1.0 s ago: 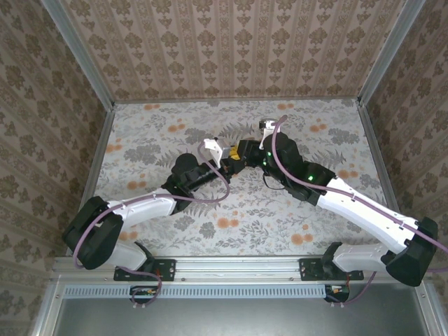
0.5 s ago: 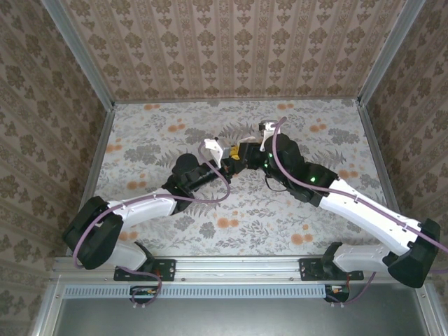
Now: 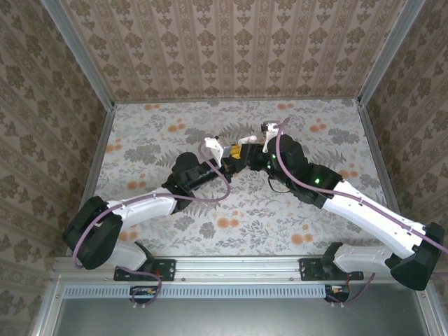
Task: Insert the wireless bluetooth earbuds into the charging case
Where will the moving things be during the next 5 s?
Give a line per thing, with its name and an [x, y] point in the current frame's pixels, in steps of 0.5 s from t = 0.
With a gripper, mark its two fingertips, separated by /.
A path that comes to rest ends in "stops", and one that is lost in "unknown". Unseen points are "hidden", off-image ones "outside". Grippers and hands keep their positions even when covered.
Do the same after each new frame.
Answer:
white earbud charging case: [248, 144] [248, 144] [249, 144] [251, 147] [256, 152] [259, 157] [259, 158] [259, 159] [255, 166] [249, 176] [243, 185]
robot's left gripper: [247, 150]/[250, 153] [247, 149]/[250, 153] [248, 148]/[250, 152] [249, 151]/[252, 155] [254, 157]/[256, 161] [257, 160]/[258, 165] [257, 162]/[258, 166] [257, 160]/[258, 164] [250, 162]/[252, 165] [247, 182]/[250, 183] [243, 187]/[246, 187]
robot's right gripper: [243, 146]/[251, 146] [243, 146]/[252, 146] [246, 145]/[256, 145] [267, 138]/[274, 139] [286, 144]/[295, 150] [269, 145]/[279, 152] [263, 145]/[272, 151] [264, 150]/[272, 156] [280, 154]/[291, 161] [281, 160]/[292, 167] [283, 164]/[295, 172]

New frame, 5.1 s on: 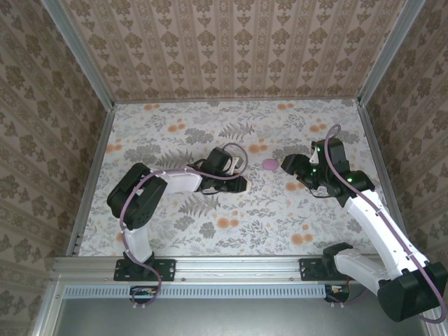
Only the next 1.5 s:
robot's left gripper: [242, 187]/[246, 187] [233, 187]/[242, 187] [206, 172]/[222, 173] [135, 163]/[161, 161]
robot's right gripper: [284, 164]/[295, 173] [286, 165]/[298, 173] [298, 164]/[318, 173] [299, 165]/[321, 164]

